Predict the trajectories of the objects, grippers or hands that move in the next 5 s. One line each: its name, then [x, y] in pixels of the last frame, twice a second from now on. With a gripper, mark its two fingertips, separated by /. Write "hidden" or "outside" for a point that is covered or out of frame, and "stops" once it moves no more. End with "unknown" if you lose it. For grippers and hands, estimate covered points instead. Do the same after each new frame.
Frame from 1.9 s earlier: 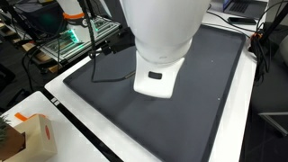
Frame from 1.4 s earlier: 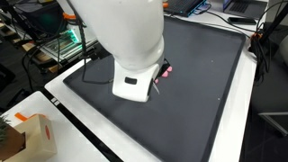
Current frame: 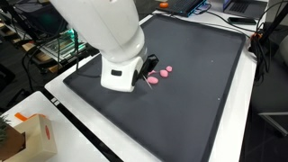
white dough scraper: [144, 77] [146, 75] [149, 68] [153, 60] [156, 53] [158, 46] [159, 40] [158, 48] [153, 64] [150, 70] [151, 72]
gripper: [143, 78]/[144, 78] [143, 75]/[144, 74] [147, 69]/[147, 69] [151, 63]/[152, 62] [157, 55]/[158, 55] [161, 42]/[161, 42] [161, 43]/[161, 42] [160, 52]/[160, 51] [154, 66]/[155, 66] [151, 72]/[152, 71] [153, 74]/[153, 73]

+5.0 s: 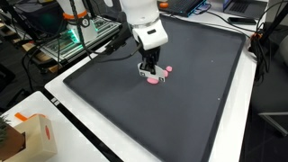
white dough scraper: [151, 72] [156, 73] [161, 74] [161, 76] [158, 75] [153, 75] [149, 74] [146, 73] [145, 72] [152, 73] [159, 73]
gripper: [153, 74]/[153, 73] [157, 75]/[157, 74] [163, 76]/[163, 75] [163, 78]/[164, 77] [158, 78]/[158, 77] [155, 78]/[155, 77] [151, 77]/[151, 76] [144, 75]/[144, 75] [146, 74]/[146, 73] [154, 75]/[154, 74] [160, 74]/[160, 74]

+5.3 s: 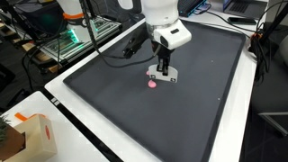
white dough scraper: [163, 73] [173, 72] [178, 68] [174, 57] [168, 42] [164, 35] [166, 37] [170, 42] [175, 45] [178, 46] [181, 46]
gripper: [165, 75]/[165, 74] [176, 75]/[176, 75] [181, 72]/[181, 71] [176, 59]/[177, 59] [170, 44]/[170, 43] [166, 37]/[166, 37] [168, 40]/[168, 39] [173, 45]/[173, 45] [177, 47]/[177, 47] [180, 49]/[180, 48] [184, 49]/[184, 49]

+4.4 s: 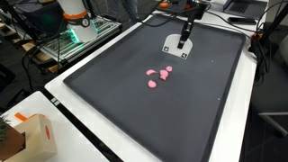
white dough scraper: [178, 46] [181, 46] [184, 46] [183, 49] [174, 55] [166, 60] [160, 64] [158, 67] hidden hidden hidden
gripper: [180, 48]/[180, 48] [183, 49]/[183, 49] [185, 48]/[185, 48] [184, 52]/[184, 52] [175, 59]/[175, 58] [166, 63]/[166, 62] [159, 67]/[160, 67] [155, 72]/[156, 71] [153, 75]/[154, 75] [153, 76]/[154, 76] [157, 77]/[157, 77]

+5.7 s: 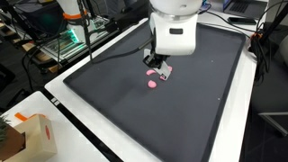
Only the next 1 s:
white dough scraper: [157, 64] [158, 48] [159, 43]
gripper: [157, 68]/[158, 67] [159, 51]/[159, 50] [160, 46]/[160, 46]

